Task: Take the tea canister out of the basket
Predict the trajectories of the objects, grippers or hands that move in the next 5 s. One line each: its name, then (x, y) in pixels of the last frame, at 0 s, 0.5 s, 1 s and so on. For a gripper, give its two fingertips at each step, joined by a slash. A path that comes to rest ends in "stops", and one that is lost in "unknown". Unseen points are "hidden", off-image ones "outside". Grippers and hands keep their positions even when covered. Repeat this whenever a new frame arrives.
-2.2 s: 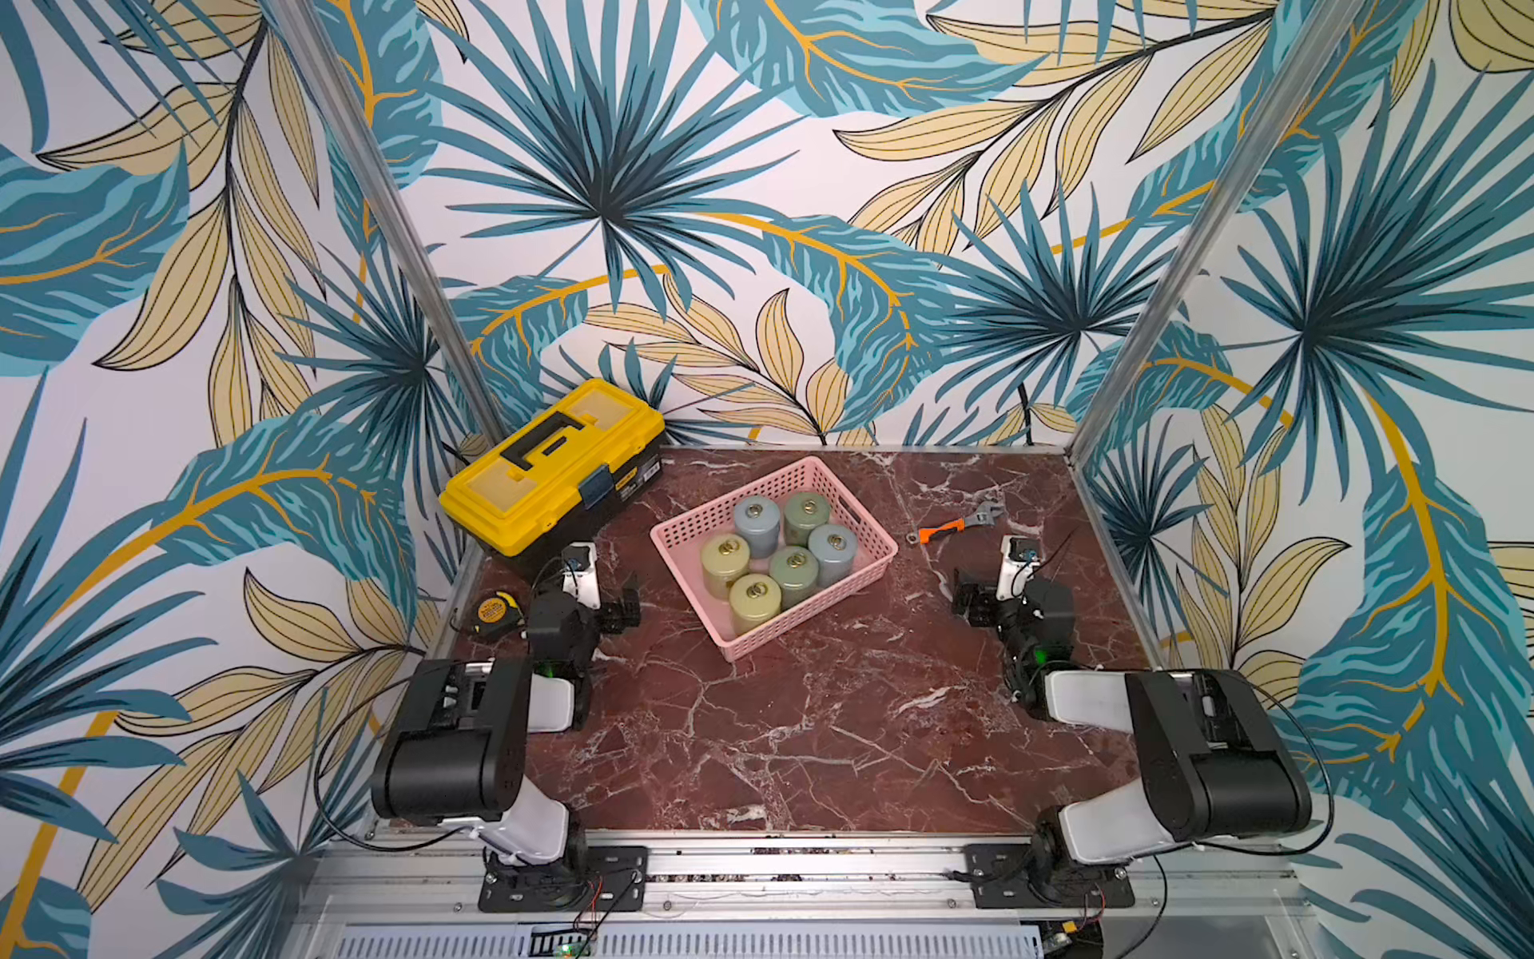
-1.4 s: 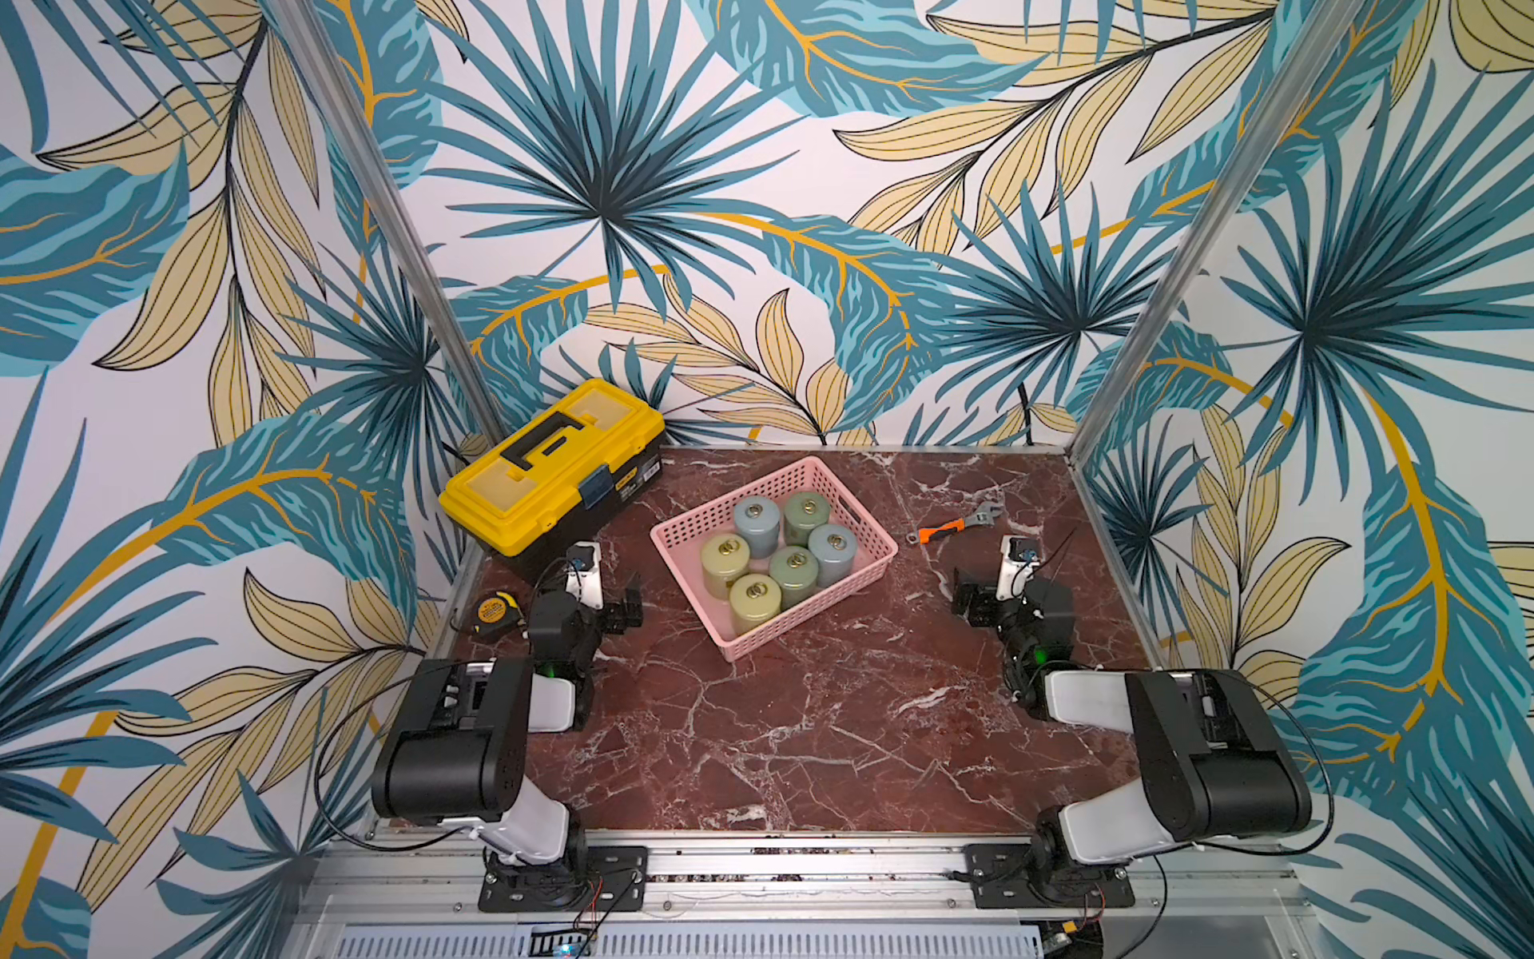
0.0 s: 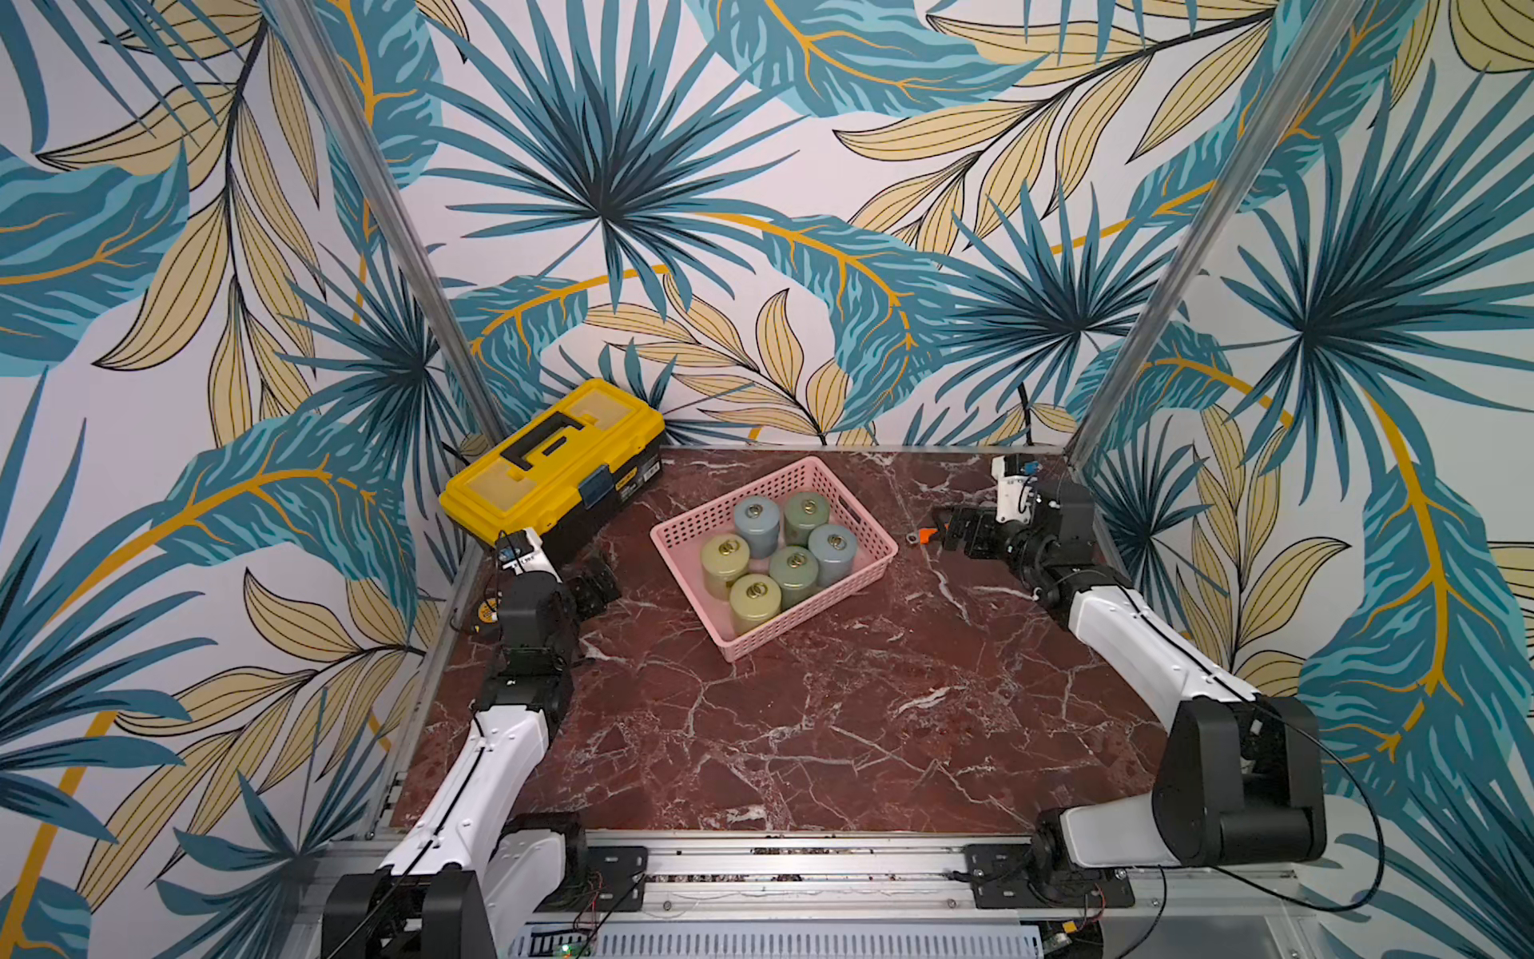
pink plastic basket: (774, 556) (774, 556) (774, 556) (773, 556) (773, 556) (779, 557) (786, 560) (793, 566) (799, 574) (801, 583) (801, 587)
blue tea canister: (832, 551) (832, 551) (832, 551) (831, 551) (831, 555) (835, 565) (838, 571) (844, 580) (849, 594) (851, 605) (851, 611)
green tea canister: (793, 575) (793, 575) (793, 575) (792, 575) (789, 576) (789, 579) (792, 582) (795, 588) (799, 599) (801, 609) (801, 614)
blue tea canister: (757, 525) (757, 525) (757, 525) (757, 525) (761, 525) (769, 525) (777, 526) (787, 531) (794, 540) stops
green tea canister: (805, 518) (805, 518) (805, 518) (805, 518) (809, 520) (820, 526) (828, 530) (837, 539) (845, 551) (847, 561) (848, 566)
left gripper: (604, 559)/(618, 595) (630, 571)/(646, 609) (652, 582)/(669, 620) (667, 587)/(683, 623) (682, 591)/(694, 621) (689, 593)/(698, 621) (691, 595)/(698, 622) (694, 599)/(701, 625) (695, 605)/(701, 632) stops
right gripper: (935, 511)/(940, 547) (901, 504)/(912, 535) (877, 507)/(888, 531) (868, 520)/(880, 541) (871, 531)/(884, 551) (879, 547)/(891, 569) (884, 555)/(896, 579) (892, 568)/(901, 593) (900, 583)/(907, 610) (902, 595)/(908, 624) (903, 596)/(906, 629)

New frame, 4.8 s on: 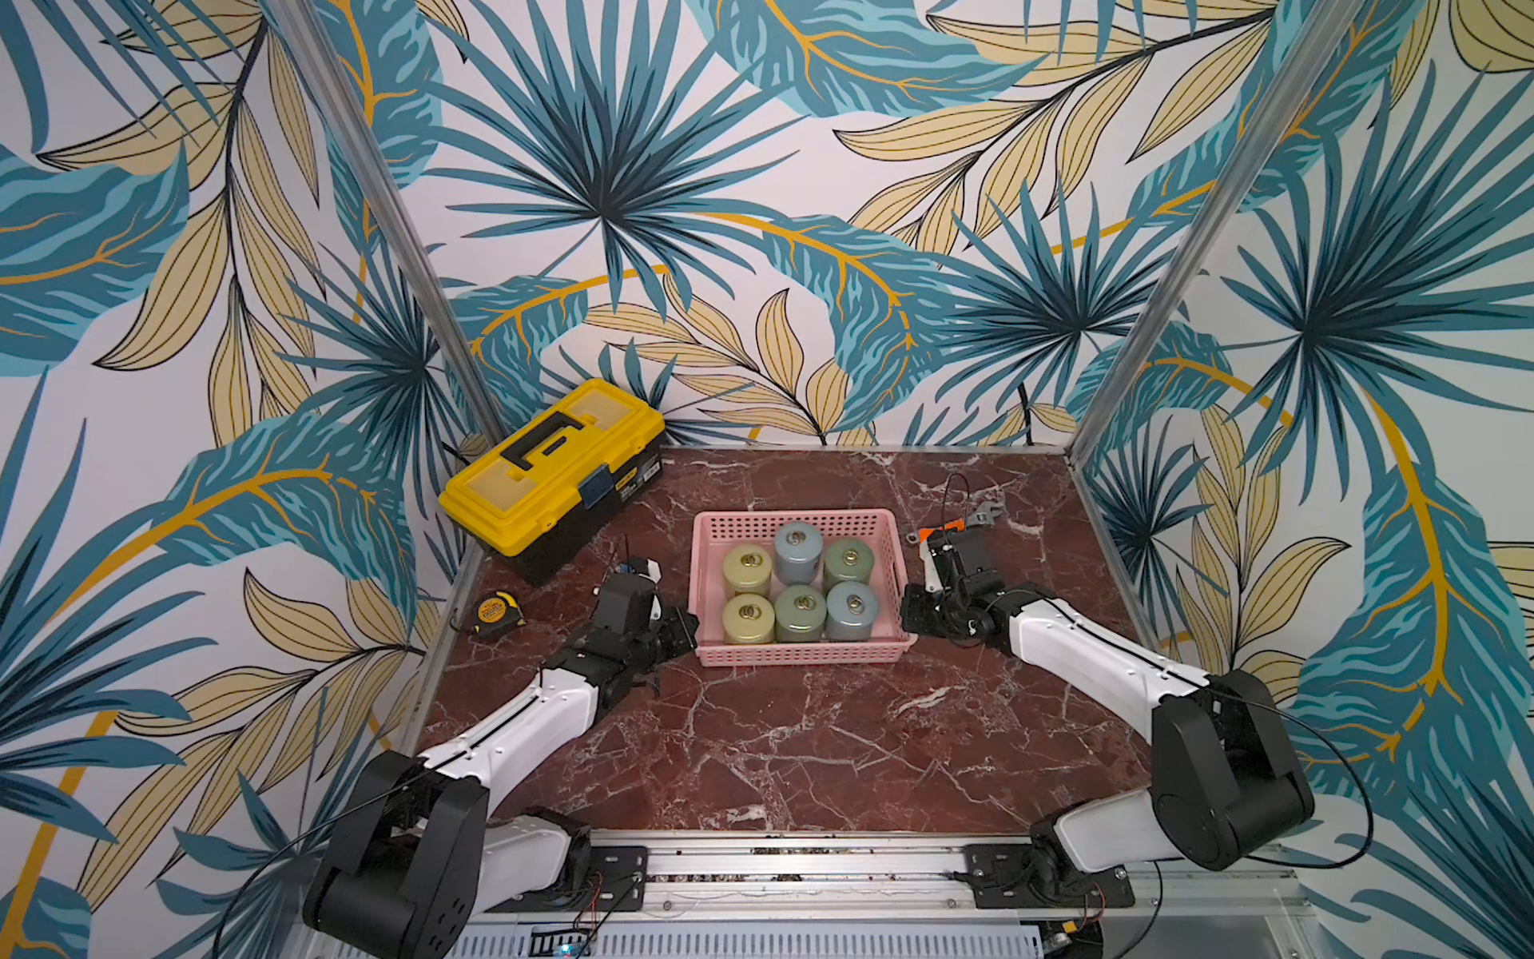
left gripper: (695, 616)/(695, 647) (705, 589)/(702, 632) stops
right gripper: (904, 599)/(906, 631) (900, 590)/(906, 626) (876, 593)/(898, 631) (858, 602)/(881, 640) (839, 602)/(861, 638) (827, 602)/(849, 638) (825, 602)/(846, 637) (825, 602)/(844, 636) (832, 588)/(851, 622) (842, 583)/(861, 619) (836, 613)/(858, 650)

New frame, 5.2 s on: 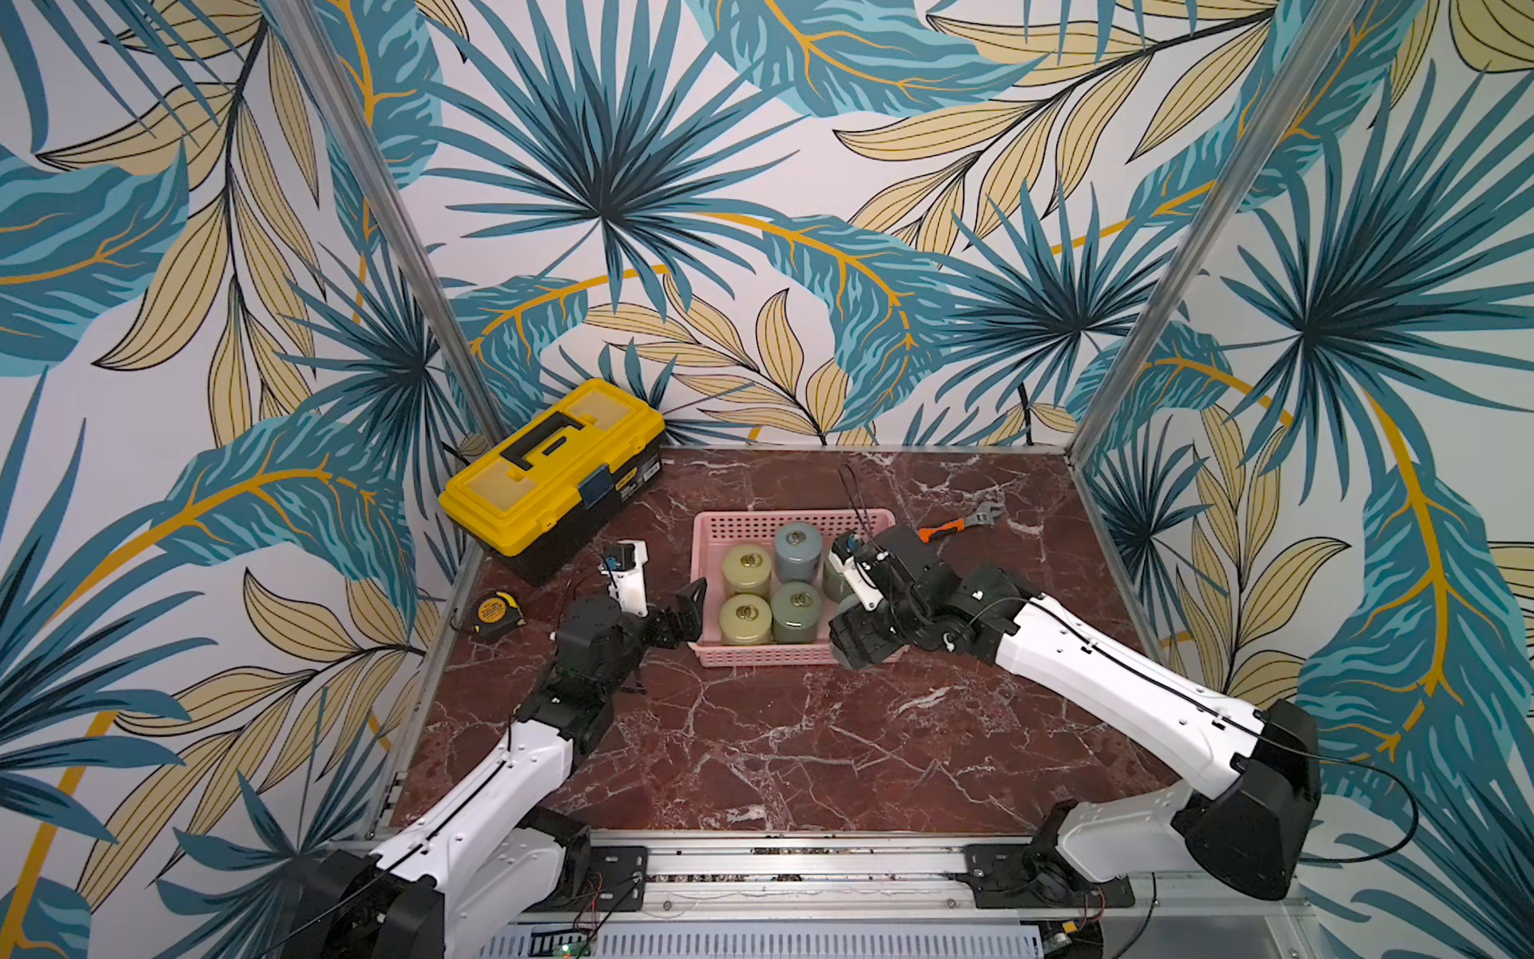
blue tea canister: (865, 635) (843, 701) (825, 754) (817, 778) stops
left gripper: (705, 580)/(700, 638) (704, 578)/(700, 638) (702, 578)/(699, 638) (702, 577)/(698, 638) (702, 575)/(698, 638) (705, 581)/(698, 641) (709, 587)/(699, 644) (713, 593)/(701, 648) (719, 597)/(705, 650) (744, 599)/(728, 649) (765, 599)/(751, 646)
right gripper: (832, 628)/(856, 667) (808, 695)/(837, 736) (791, 749)/(822, 791) (783, 777)/(812, 820) (781, 786)/(810, 831) (778, 777)/(807, 823) (775, 765)/(804, 812) (782, 740)/(809, 788) (832, 664)/(851, 710) (882, 623)/(898, 670) (900, 615)/(913, 661)

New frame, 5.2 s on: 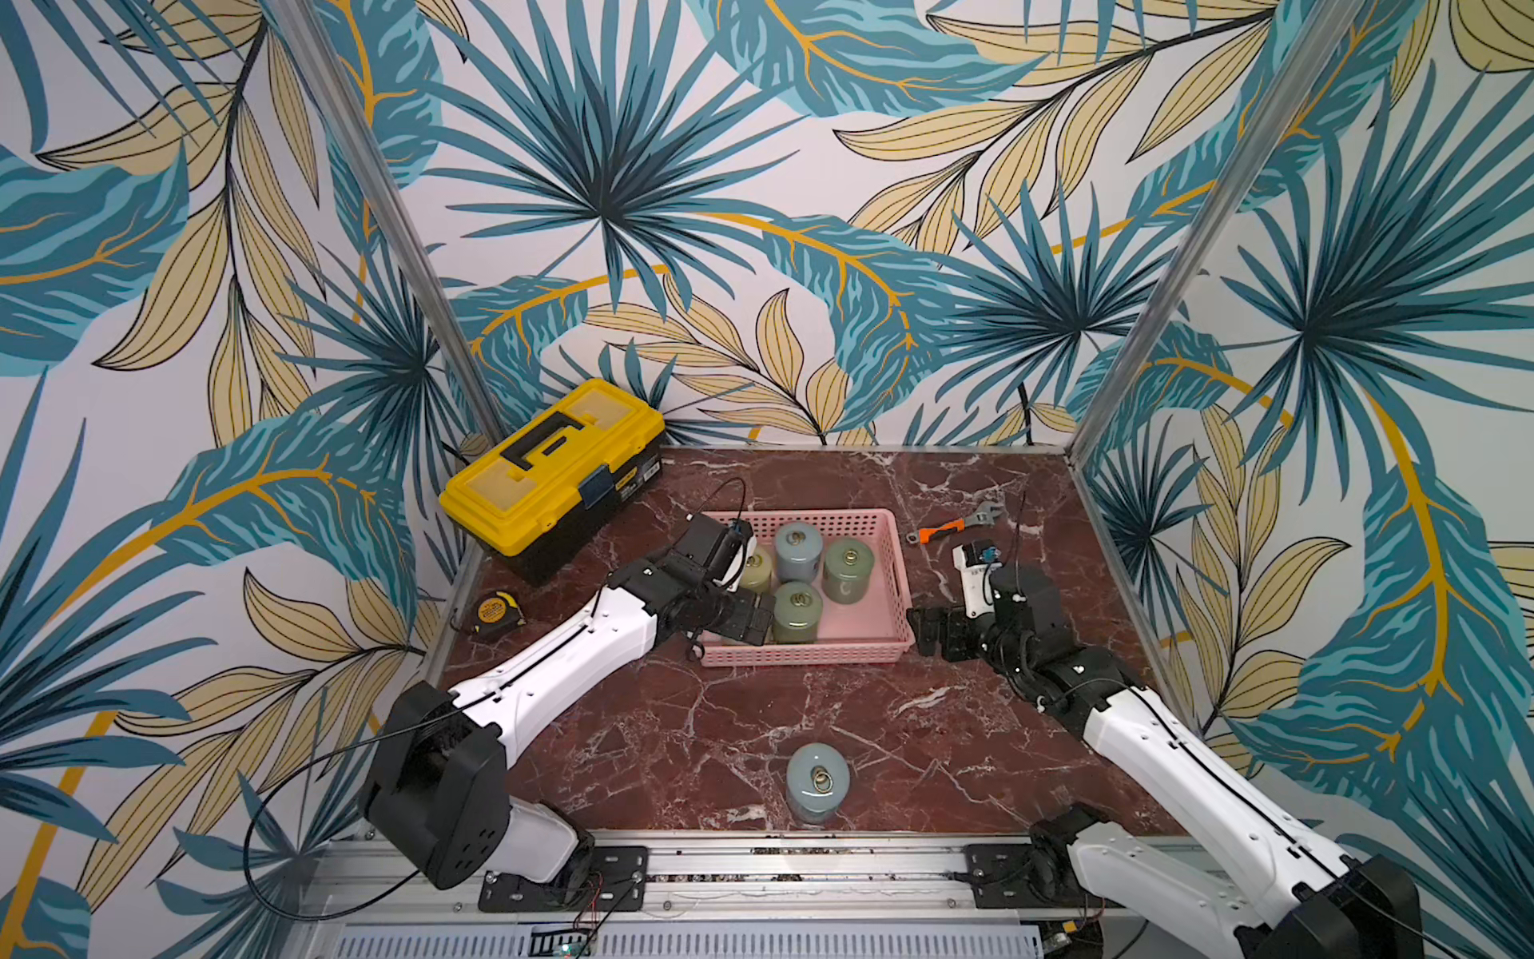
yellow tea canister: (745, 621) (745, 621) (745, 621) (745, 621) (745, 620) (745, 618) (741, 612) (733, 613) (733, 643) (736, 685) (736, 726)
left gripper: (774, 599)/(762, 645) (784, 611)/(767, 655) (786, 609)/(769, 652) (785, 609)/(769, 651) (784, 605)/(769, 645) (783, 596)/(767, 635) (777, 589)/(761, 629) (771, 587)/(752, 631) (771, 616)/(752, 664) (772, 665)/(751, 717) (770, 707)/(749, 758)

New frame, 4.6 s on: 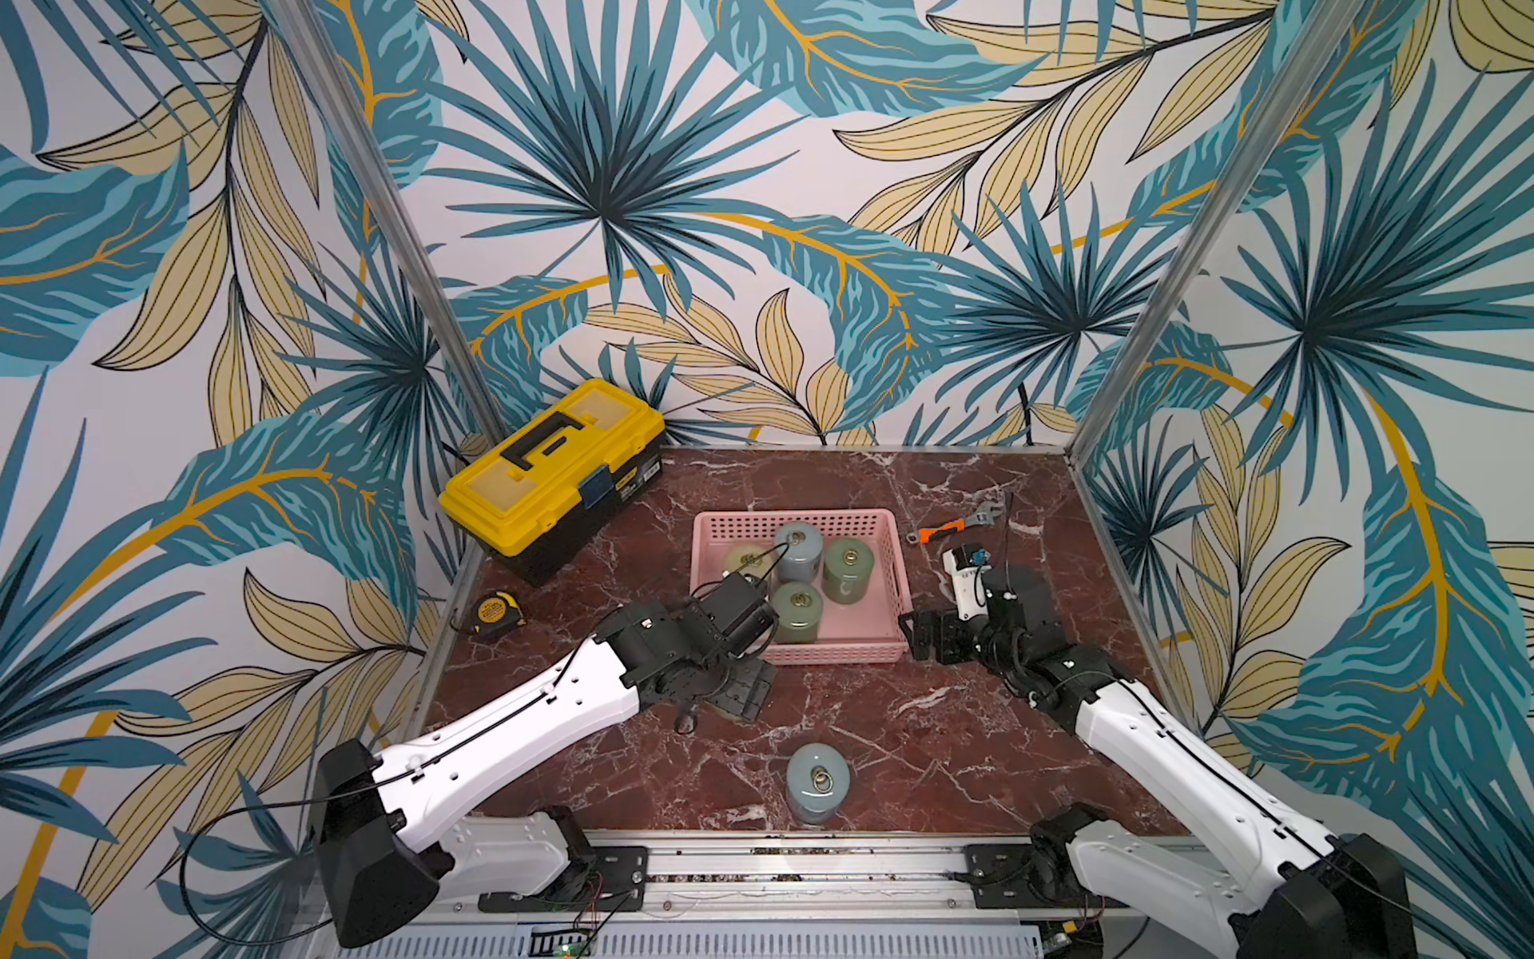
yellow tea canister: (736, 690) (736, 732) (736, 760) (736, 774) stops
left gripper: (772, 671)/(750, 724) (770, 713)/(748, 764) (769, 742)/(748, 791) (769, 758)/(748, 806) (769, 765)/(750, 813) (769, 762)/(753, 818) (769, 758)/(753, 818) (775, 730)/(757, 788) (767, 663)/(754, 719) (755, 587)/(750, 640) (717, 583)/(712, 638)
right gripper: (901, 614)/(916, 659) (901, 614)/(916, 659) (901, 614)/(916, 659) (901, 614)/(916, 659) (901, 614)/(916, 659) (901, 614)/(916, 659) (901, 614)/(916, 659) (893, 616)/(912, 659) (878, 617)/(900, 659) (860, 619)/(887, 659) (831, 613)/(855, 651)

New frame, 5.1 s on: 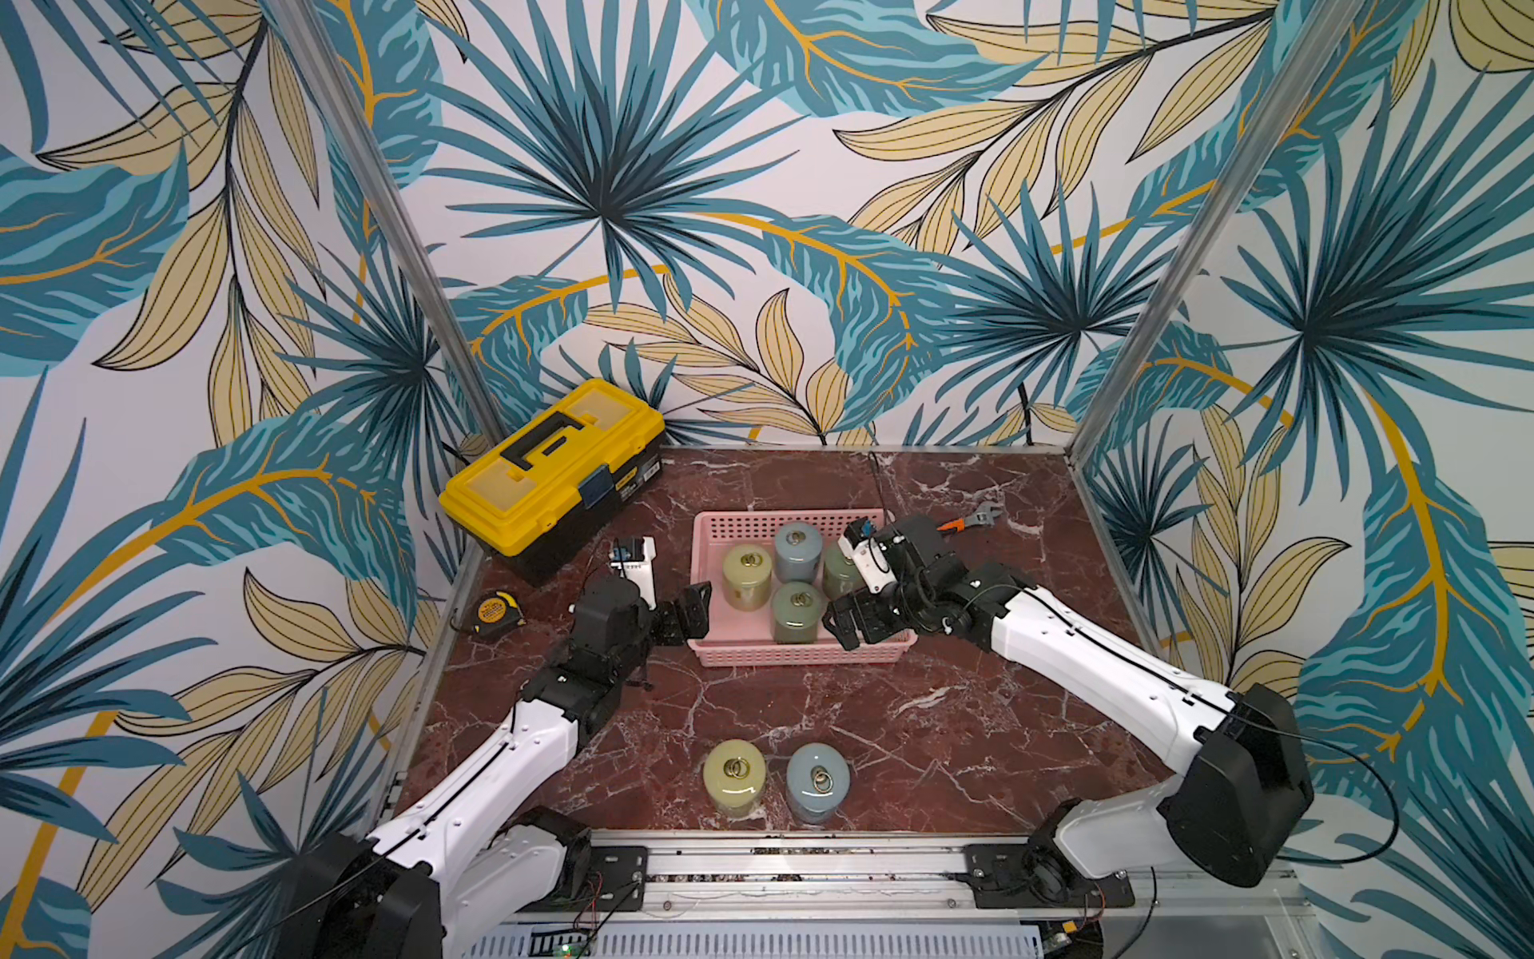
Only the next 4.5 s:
right gripper: (825, 611)/(848, 650) (791, 602)/(815, 640) (771, 598)/(791, 636) (763, 601)/(782, 637) (764, 602)/(783, 638) (766, 601)/(785, 637) (769, 592)/(787, 629) (771, 578)/(790, 617) (774, 578)/(793, 619) (781, 587)/(808, 630)

